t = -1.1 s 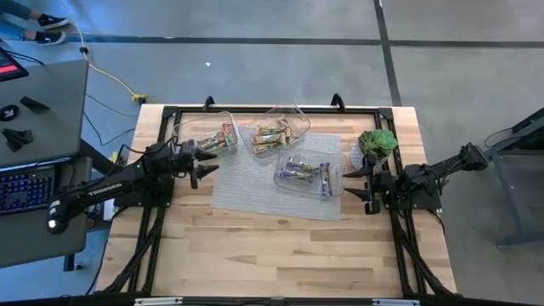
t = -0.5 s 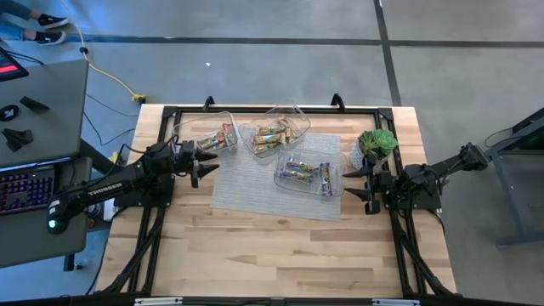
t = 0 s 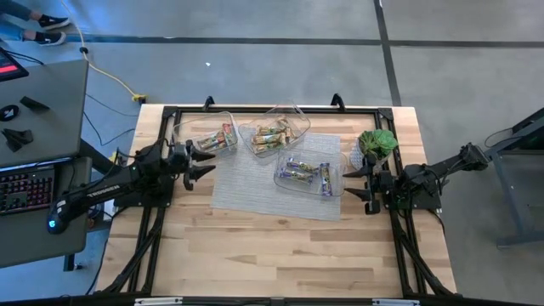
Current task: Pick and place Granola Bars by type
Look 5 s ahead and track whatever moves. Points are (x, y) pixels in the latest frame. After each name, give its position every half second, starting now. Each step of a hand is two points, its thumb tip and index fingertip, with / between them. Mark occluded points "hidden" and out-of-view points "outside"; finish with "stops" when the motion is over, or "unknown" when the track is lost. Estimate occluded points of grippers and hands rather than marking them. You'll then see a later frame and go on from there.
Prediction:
black computer mouse: (59, 217) (59, 217) (59, 217) (59, 217) (59, 217) (61, 215) (64, 212) (64, 207) (68, 203) stops
gloved hand: outside outside outside outside (19, 237)/(37, 221) (43, 209)/(57, 195) (46, 214)/(60, 200) (45, 206)/(61, 192) (38, 212)/(53, 201) (37, 220)/(49, 212) (50, 219)/(61, 214)

